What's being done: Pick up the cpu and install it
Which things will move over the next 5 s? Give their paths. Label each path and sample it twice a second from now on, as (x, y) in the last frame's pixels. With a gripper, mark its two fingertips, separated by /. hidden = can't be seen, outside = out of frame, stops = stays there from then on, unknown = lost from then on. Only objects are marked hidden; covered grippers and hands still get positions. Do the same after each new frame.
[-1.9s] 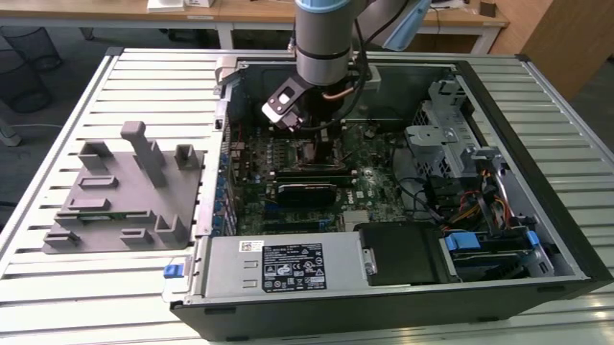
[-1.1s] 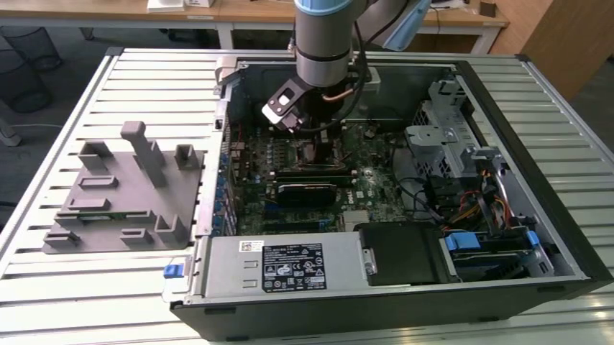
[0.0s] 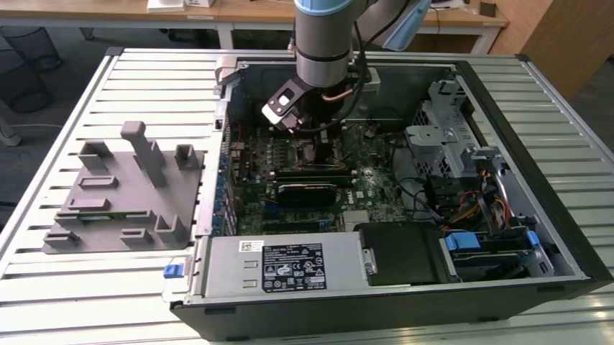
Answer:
gripper: (318, 167)/(316, 150) (319, 168)/(316, 148) (319, 167)/(316, 148) (319, 166)/(316, 147) (319, 163)/(316, 146) (318, 159)/(317, 149) (318, 154)/(318, 152) (318, 151)/(318, 151) (318, 150)/(318, 149) stops

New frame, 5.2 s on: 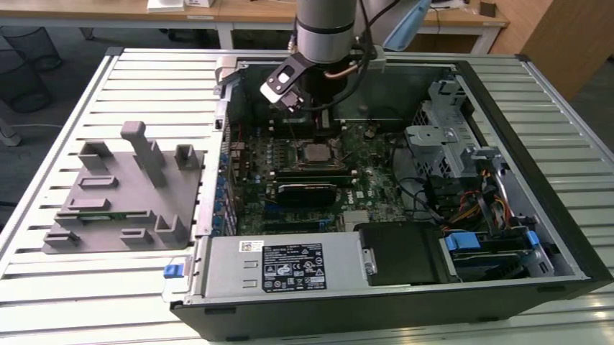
gripper: (319, 145)/(319, 145) (319, 144)/(319, 144) (319, 143)/(319, 143) (319, 143)/(319, 142) (319, 141)/(319, 141) (320, 138)/(320, 138) (320, 136)/(320, 136) (320, 133)/(320, 133) (320, 131)/(320, 131) stops

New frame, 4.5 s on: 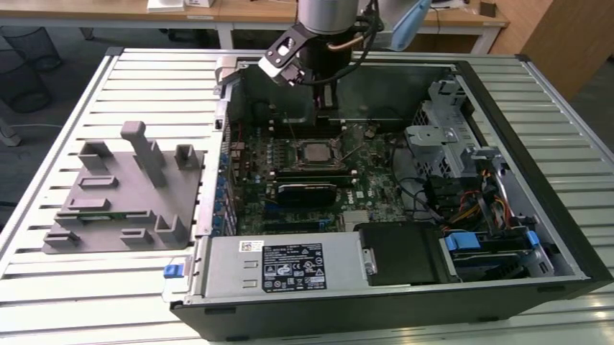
gripper: (321, 129)/(321, 129) (323, 129)/(323, 128) (326, 129)/(326, 128) (327, 129)/(327, 128) (329, 128)/(329, 128) (330, 128)/(330, 128) (334, 128)/(333, 128) (337, 128)/(337, 128) (337, 129)/(337, 129) (339, 131)/(339, 130) (343, 131)/(343, 130)

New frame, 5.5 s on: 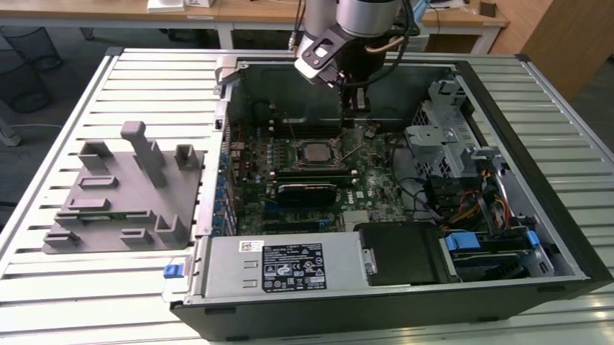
gripper: (345, 131)/(345, 131) (348, 132)/(348, 131) (351, 133)/(351, 132) (354, 134)/(354, 133) (356, 134)/(356, 134) (357, 134)/(357, 134) (360, 134)/(360, 134) (363, 134)/(363, 134) (365, 134)/(365, 134) stops

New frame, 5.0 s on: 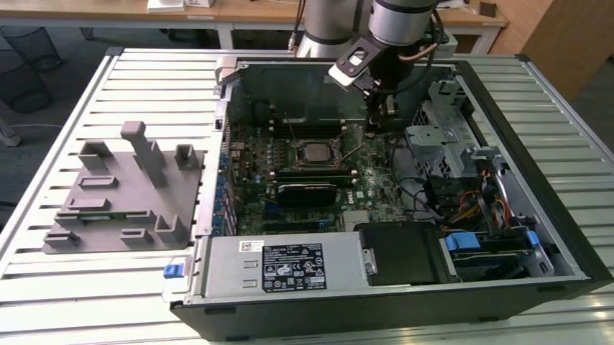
gripper: (369, 134)/(369, 134) (371, 134)/(371, 134) (370, 136)/(370, 135) (369, 138)/(369, 138) (364, 140)/(364, 140) (358, 140)/(358, 140) (354, 140)/(354, 140) (352, 141)/(352, 140) stops

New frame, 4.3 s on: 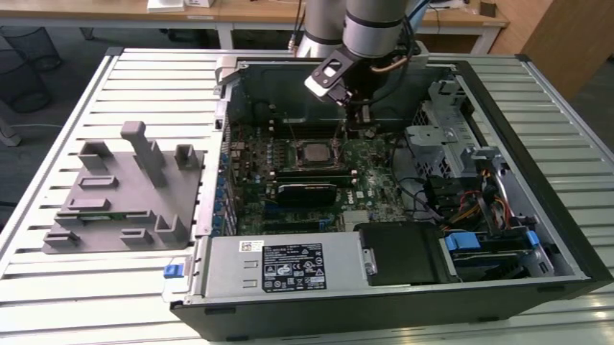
metal CPU socket cover: (340, 140) (339, 140) (339, 140) (338, 140) (338, 140) (337, 140) (334, 140) (330, 140) (326, 141) (323, 143) (320, 145)
gripper: (350, 141)/(350, 141) (349, 141)/(349, 141) (348, 141)/(348, 141) (347, 143)/(346, 142) (346, 144)/(346, 144) (345, 145)/(344, 145) (342, 146)/(342, 146) (338, 147)/(338, 146) (331, 148)/(331, 148) (325, 149)/(325, 148) (319, 149)/(319, 149)

